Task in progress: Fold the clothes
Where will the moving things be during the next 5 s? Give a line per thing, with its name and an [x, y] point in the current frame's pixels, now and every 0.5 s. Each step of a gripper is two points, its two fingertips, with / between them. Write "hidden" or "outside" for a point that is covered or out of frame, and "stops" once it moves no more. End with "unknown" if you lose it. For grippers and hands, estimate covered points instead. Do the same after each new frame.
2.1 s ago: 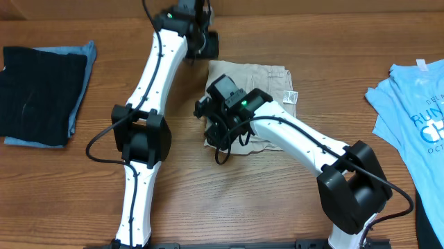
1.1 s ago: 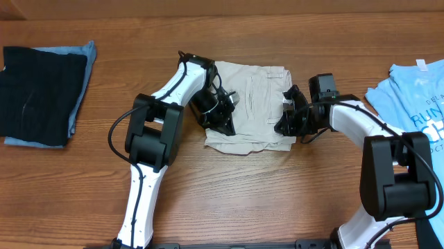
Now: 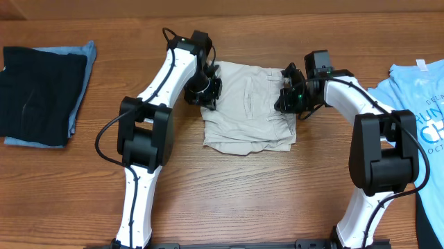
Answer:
folded beige shorts: [250, 108] [250, 108] [250, 109] [250, 108] [249, 108] [246, 106] [234, 95] [222, 90] [221, 90] [214, 91] [206, 91]
robot's left gripper: [214, 107]/[214, 107] [210, 53]/[210, 53] [210, 62]/[210, 62] [259, 52]/[259, 52] [257, 132]/[257, 132] [233, 153]/[233, 153] [178, 110]/[178, 110] [166, 59]/[170, 58] [242, 87]/[242, 87] [213, 115]/[213, 115] [190, 107]/[190, 107]
robot's right gripper: [275, 107]/[276, 107] [271, 64]/[271, 64] [271, 67]/[272, 67] [344, 39]/[370, 51] [348, 40]/[374, 53] stops

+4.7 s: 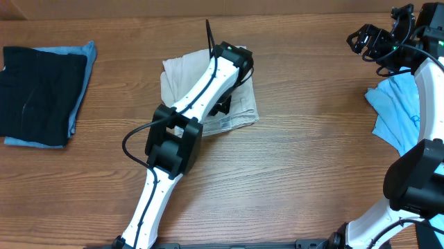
folded beige shorts: [209, 91] [204, 91] [203, 91] [203, 91] [203, 91] [203, 91] [203, 91] [199, 91] [194, 94] [157, 71] [120, 60]
robot's left gripper: [199, 113]/[199, 113] [171, 81]/[189, 80] [151, 104]/[181, 99] [156, 110]/[187, 104] [160, 122]/[189, 115] [157, 118]/[188, 116] [158, 119]/[188, 117] [159, 119]/[178, 116] [159, 117]/[166, 116] [111, 74]/[119, 75] [72, 67]/[80, 67]

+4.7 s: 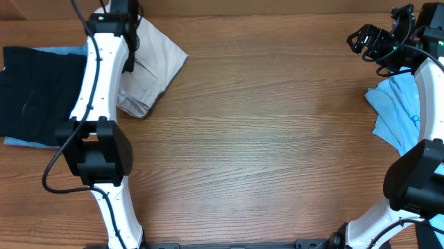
folded beige shorts: [142, 62] [105, 59] [68, 55] [43, 61] [42, 67] [41, 72] [42, 77] stops
robot's left gripper: [99, 67]/[107, 68] [49, 75]/[57, 74] [31, 57]/[39, 55] [13, 85]/[20, 82] [1, 85]/[7, 82] outside/[3, 83] outside [16, 128]/[16, 128] outside [17, 103]/[17, 103] [24, 119]/[24, 119]

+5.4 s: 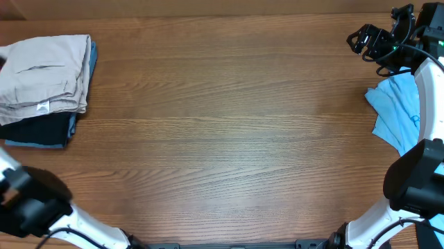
robot's left gripper: [5, 65]/[6, 64] [72, 57]/[99, 33] [73, 57]/[100, 33] [73, 57]/[100, 33] [72, 58]/[100, 34] [72, 58]/[100, 34] [72, 58]/[100, 34] [72, 58]/[100, 34] [22, 44]/[61, 14] [93, 154]/[129, 137] [110, 137]/[145, 130]
robot's right gripper: [348, 40]/[374, 53] [348, 40]/[374, 52] [346, 40]/[372, 53] [268, 42]/[303, 28] [321, 151]/[366, 127] [314, 141]/[356, 128] [316, 140]/[353, 137] stops

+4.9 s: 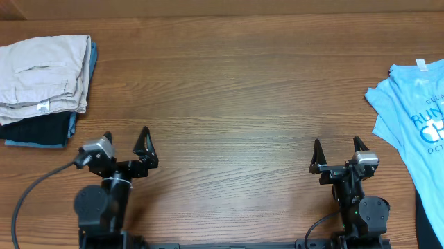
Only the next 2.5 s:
robot's left gripper: [111, 134]/[144, 128] [110, 147]/[147, 143] [111, 148]/[149, 146] stops

